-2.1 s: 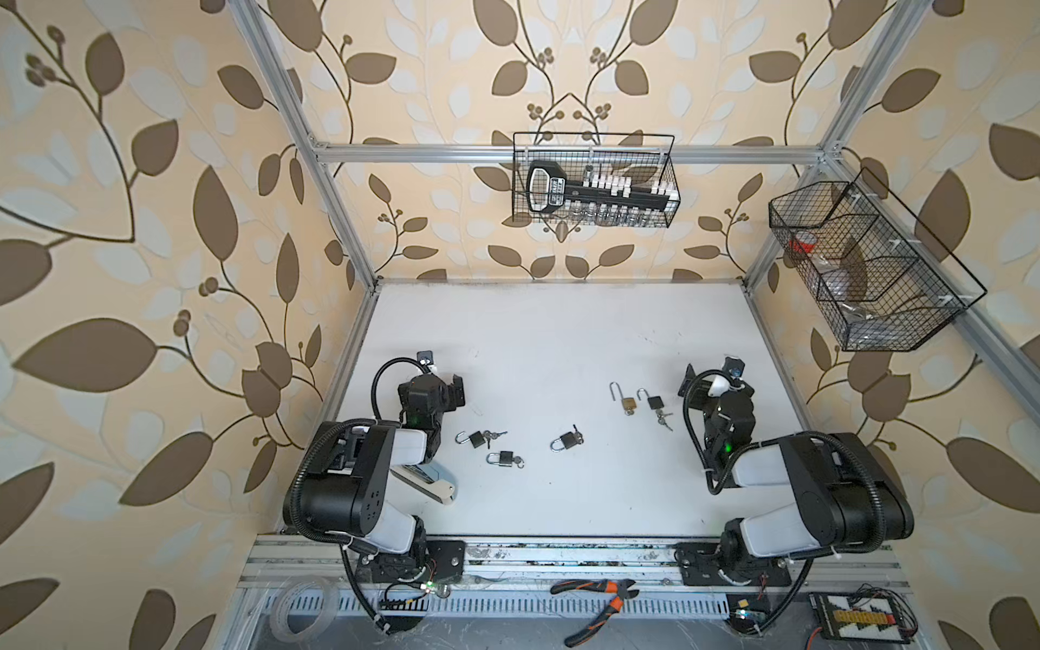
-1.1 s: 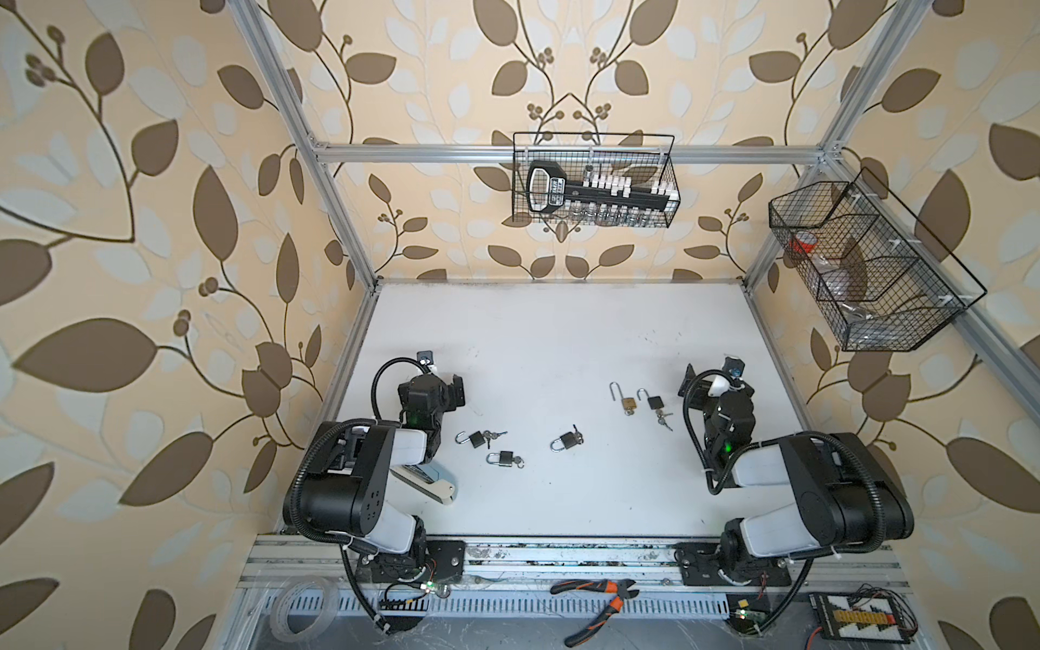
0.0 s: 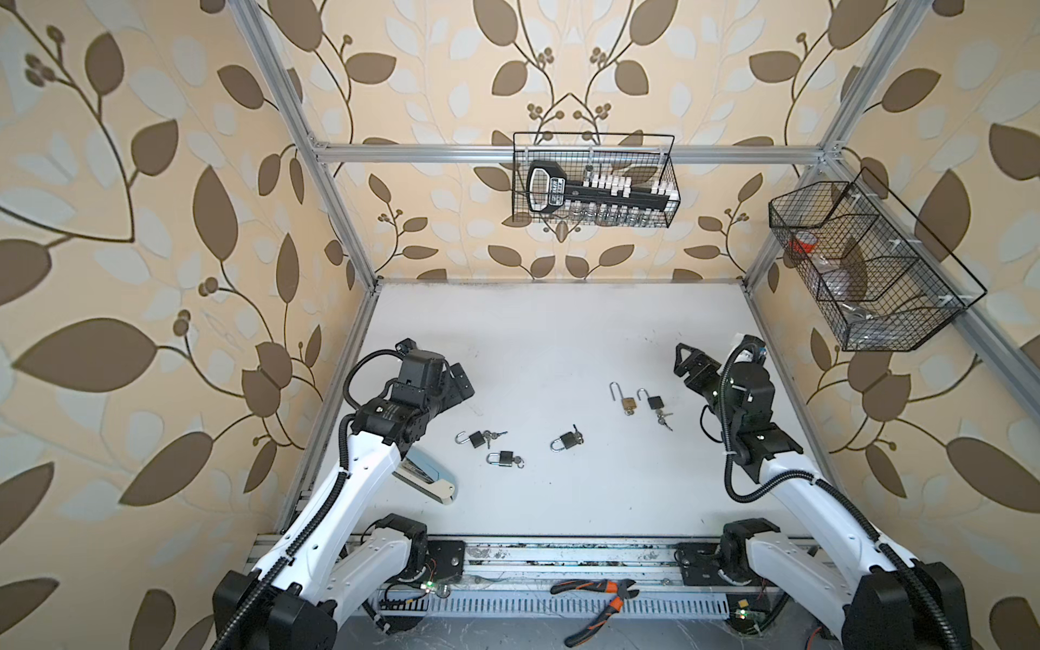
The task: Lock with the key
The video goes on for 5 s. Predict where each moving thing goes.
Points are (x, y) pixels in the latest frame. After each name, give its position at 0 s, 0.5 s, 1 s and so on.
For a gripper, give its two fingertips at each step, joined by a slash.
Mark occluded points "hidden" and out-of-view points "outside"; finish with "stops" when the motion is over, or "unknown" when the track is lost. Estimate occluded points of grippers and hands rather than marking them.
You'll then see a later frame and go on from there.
black padlock: (473, 439) (473, 439) (473, 439) (473, 439) (473, 439) (473, 439) (485, 430) (505, 416) (559, 360) (600, 359) (592, 367)
silver keys on a ring: (494, 435) (494, 435) (494, 435) (494, 435) hidden hidden hidden hidden hidden (613, 385) (606, 392)
robot's left gripper: (424, 397)/(463, 377) (429, 394)/(467, 373) (402, 376)/(436, 350) (390, 393)/(418, 361) (387, 391)/(412, 358) (391, 388)/(415, 356) (388, 387)/(411, 355) (384, 379)/(408, 348) (462, 343)/(494, 340) (553, 322)/(567, 357) (577, 336)/(572, 380)
robot's right gripper: (680, 347)/(708, 364) (577, 412)/(604, 396) (514, 441)/(528, 405) (486, 438)/(487, 409) (475, 445)/(472, 421) (478, 451)/(474, 431) (476, 445)/(474, 434) (490, 413)/(492, 401) (567, 370)/(574, 362) (599, 372)/(602, 363) (592, 384)/(591, 372)

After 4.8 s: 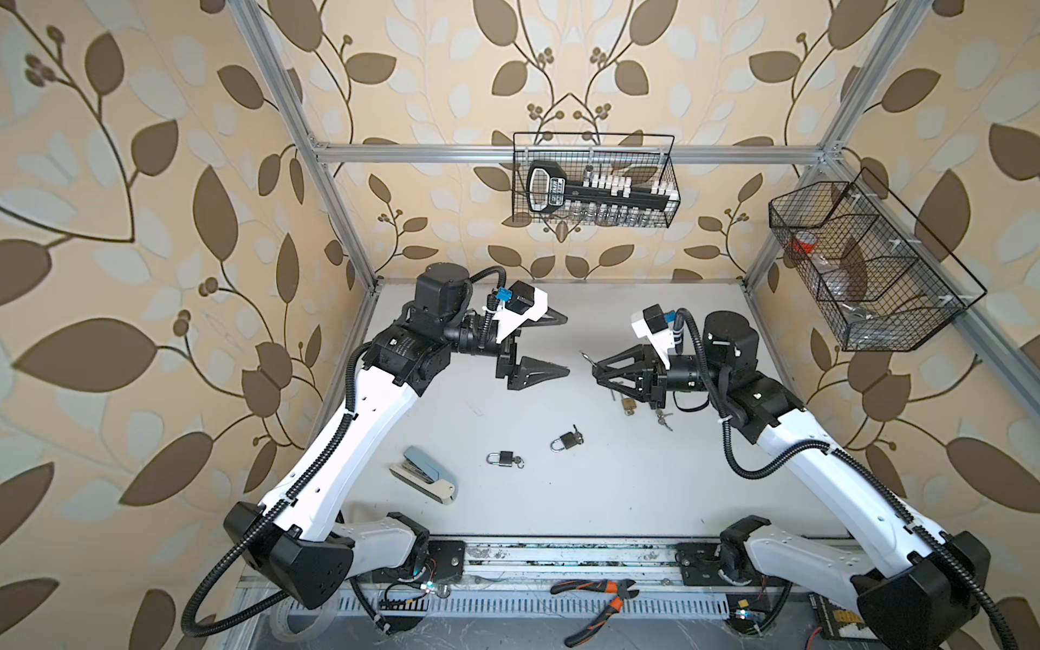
black padlock: (595, 366) (587, 369) (588, 369) (588, 367) (588, 367) (588, 368) (594, 358) (586, 331) (580, 312) (585, 310) (591, 315)
silver keys on a ring: (613, 388) (596, 396) (599, 394) (601, 390) (600, 392) (601, 394) (609, 377) (598, 348) (595, 326) (605, 321) (610, 332)
robot's left gripper: (568, 323)/(568, 372) (584, 354)/(580, 381) (582, 361)/(580, 374) (581, 360)/(580, 374) (581, 362)/(579, 373) (580, 366)/(580, 368) (583, 358)/(583, 360) (580, 316)/(581, 317) (570, 306)/(571, 307) (575, 307)/(576, 308) (579, 312)/(579, 313)
robot's right gripper: (598, 378)/(598, 368) (591, 384)/(590, 373) (591, 384)/(590, 372) (594, 381)/(593, 368) (592, 381)/(592, 369) (592, 382)/(591, 370) (596, 372)/(599, 355) (627, 332)/(637, 317) (624, 328)/(628, 310) (614, 328)/(616, 305) (599, 334)/(599, 315)

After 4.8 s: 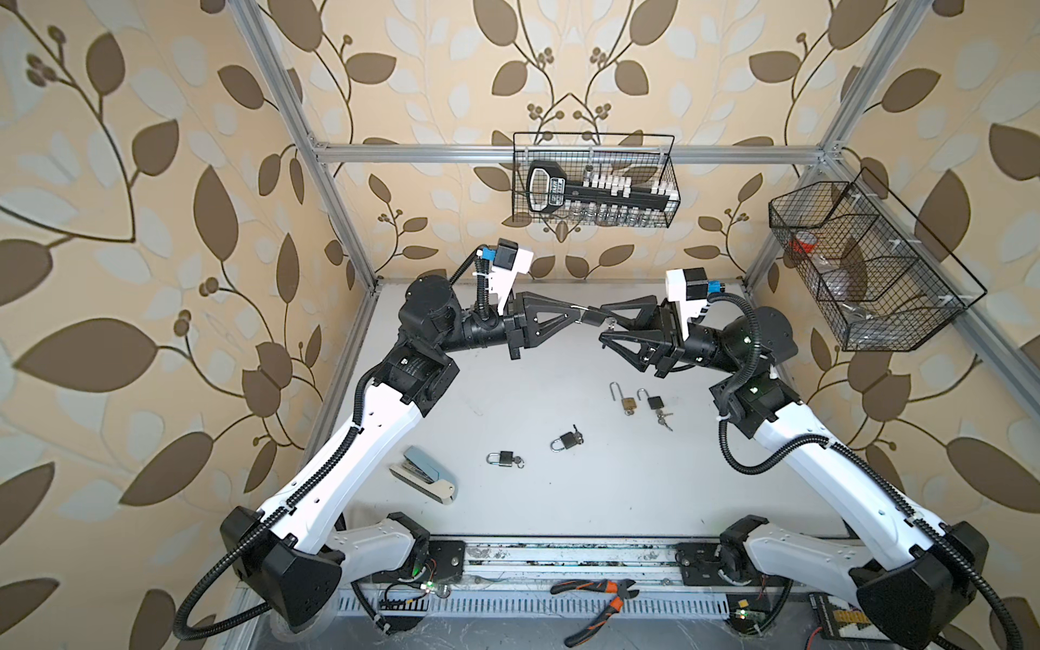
black padlock: (590, 314) (591, 316) (593, 318) (595, 318) (598, 330) (595, 330) (595, 330) (593, 328) (595, 328) (597, 323) (600, 335)
silver keys on a ring: (609, 330) (610, 335) (611, 340) (613, 341) (626, 353) (621, 351) (618, 349) (618, 349) (618, 349) (618, 345) (620, 358)
robot's left gripper: (578, 312)/(579, 313) (579, 314)/(579, 315) (580, 315)/(581, 316) (580, 316)/(580, 317) (571, 306)/(576, 324) (575, 313)/(578, 330) (578, 320)/(579, 325) (579, 325)/(579, 326) (582, 326)/(582, 327) (590, 321)/(590, 322) (583, 318)/(591, 339)
robot's right gripper: (602, 334)/(601, 309) (598, 331)/(598, 318) (597, 327)/(597, 319) (597, 326)/(597, 321) (613, 334)/(613, 329) (605, 334)/(605, 329) (604, 334)/(604, 329) (604, 334)/(604, 329) (602, 333)/(602, 328) (601, 328)/(601, 323) (607, 343)/(607, 337)

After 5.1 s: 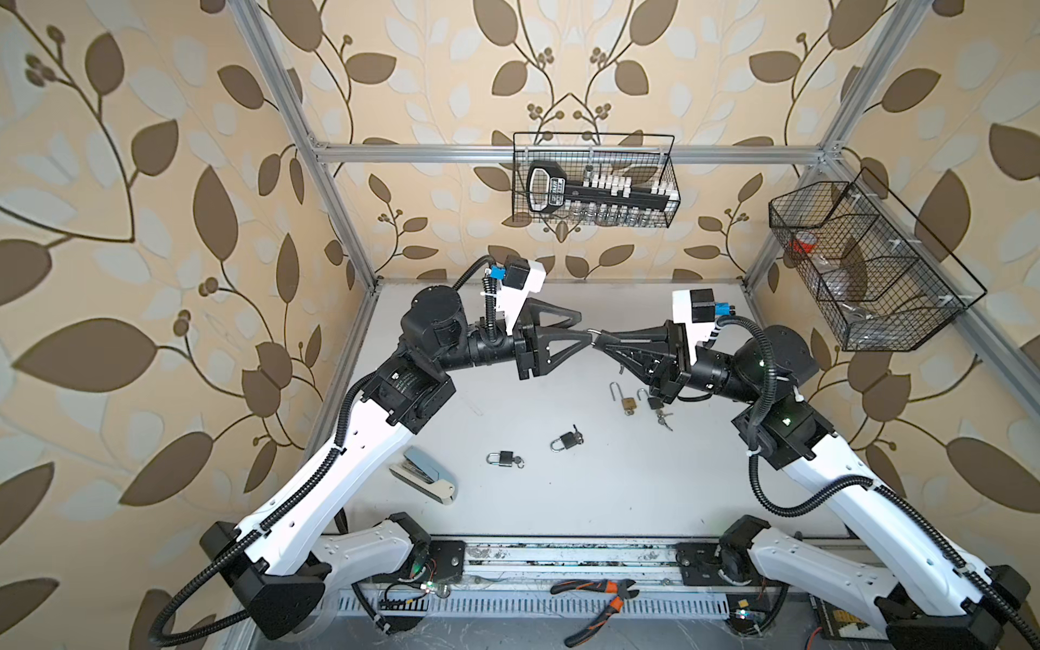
black padlock: (601, 340) (600, 343) (598, 344) (593, 341) (587, 334) (581, 324) (585, 326) (588, 329) (570, 326) (540, 352) (525, 387)
silver keys on a ring: (621, 362) (619, 364) (616, 365) (612, 353) (607, 341) (601, 334) (605, 339) (608, 344) (618, 357) (618, 369) (613, 378)
robot's left gripper: (582, 318)/(591, 338) (587, 326)/(591, 337) (590, 332)/(590, 334) (583, 327)/(583, 329) (584, 330)/(584, 331) (574, 315)/(575, 316) (577, 316)/(578, 317) (578, 316)/(578, 317) (559, 309)/(559, 310) (541, 338)/(542, 339) (527, 383)/(528, 383)
robot's right gripper: (606, 344)/(607, 339) (602, 347)/(602, 341) (603, 349)/(604, 337) (633, 345)/(631, 326) (620, 345)/(615, 332) (619, 342)/(614, 324) (607, 330)/(605, 323) (609, 328)/(609, 327) (624, 340)/(624, 339) (620, 358)/(620, 357) (614, 369)/(614, 368)

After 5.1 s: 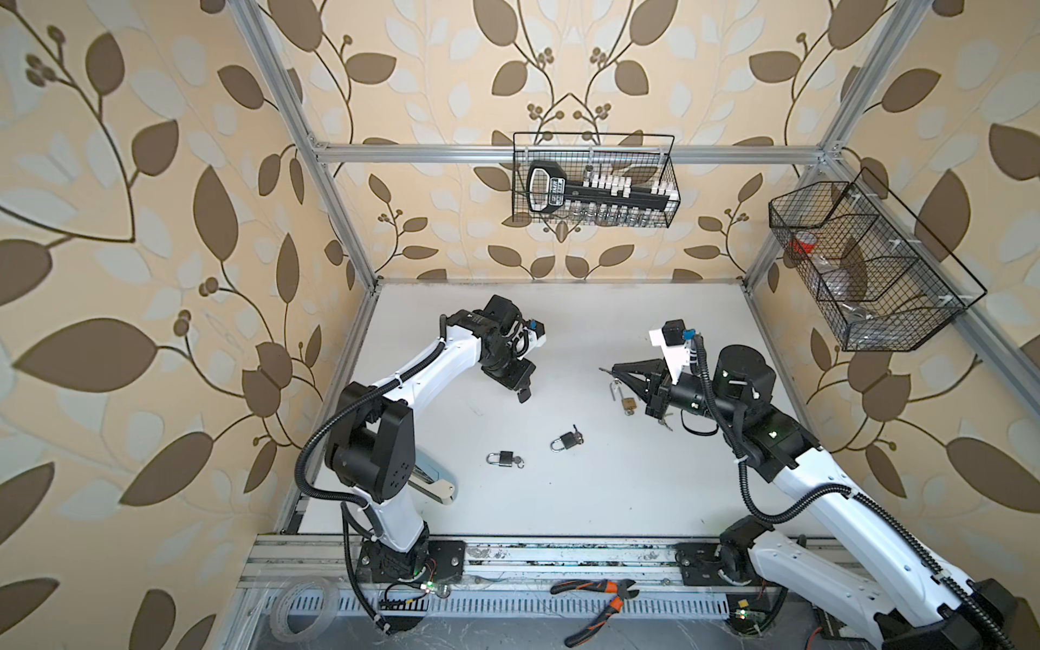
silver keys on a ring: (613, 379) (613, 385) (614, 389) (616, 392) (600, 397) (561, 407) (551, 408) stops
robot's left gripper: (527, 384)/(528, 385) (536, 397)/(537, 397) (539, 396)/(540, 397) (529, 382)/(543, 391) (519, 342)/(548, 353) (485, 391)/(518, 388) (470, 399)/(506, 389) (465, 403)/(502, 389) stops
robot's right gripper: (614, 369)/(614, 369) (614, 375)/(614, 375) (615, 379)/(616, 378) (619, 385)/(620, 384) (610, 383)/(611, 383) (558, 397)/(559, 397) (552, 398)/(552, 398) (549, 396)/(550, 396) (548, 394)/(549, 395) (543, 393)/(555, 395) (539, 411)/(565, 396)

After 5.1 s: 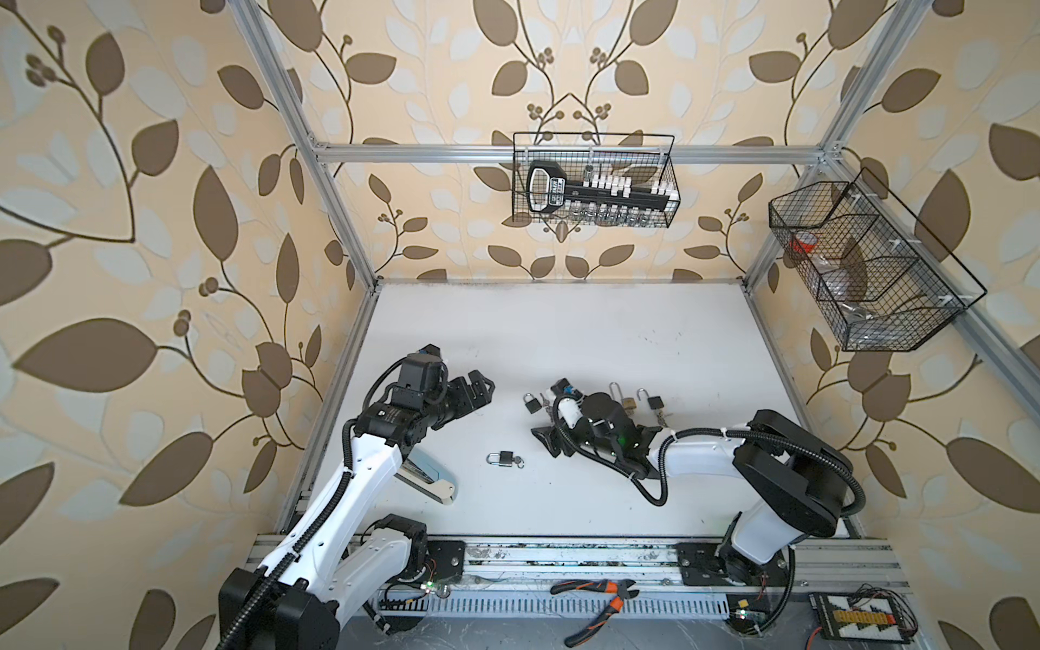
black padlock with keys: (505, 458) (505, 458) (505, 458) (508, 458) (511, 457) (519, 451) (546, 420) (574, 390) (577, 398) (575, 388) (588, 376)
robot's left gripper: (458, 403)/(492, 385) (434, 398)/(455, 369) (440, 403)/(460, 375) (442, 404)/(462, 377) (443, 404)/(463, 378) (442, 377)/(462, 352) (477, 355)/(502, 343) (536, 380)/(557, 384) (554, 385)/(569, 388) (528, 361)/(560, 380) (545, 347)/(566, 379)
robot's right gripper: (534, 430)/(558, 408) (502, 473)/(513, 438) (502, 472)/(508, 445) (503, 468)/(508, 449) (504, 465)/(507, 453) (513, 455)/(517, 442) (559, 395)/(567, 383) (576, 401)/(583, 386) (578, 408)/(584, 393) (577, 399)/(583, 383) (599, 379)/(606, 364)

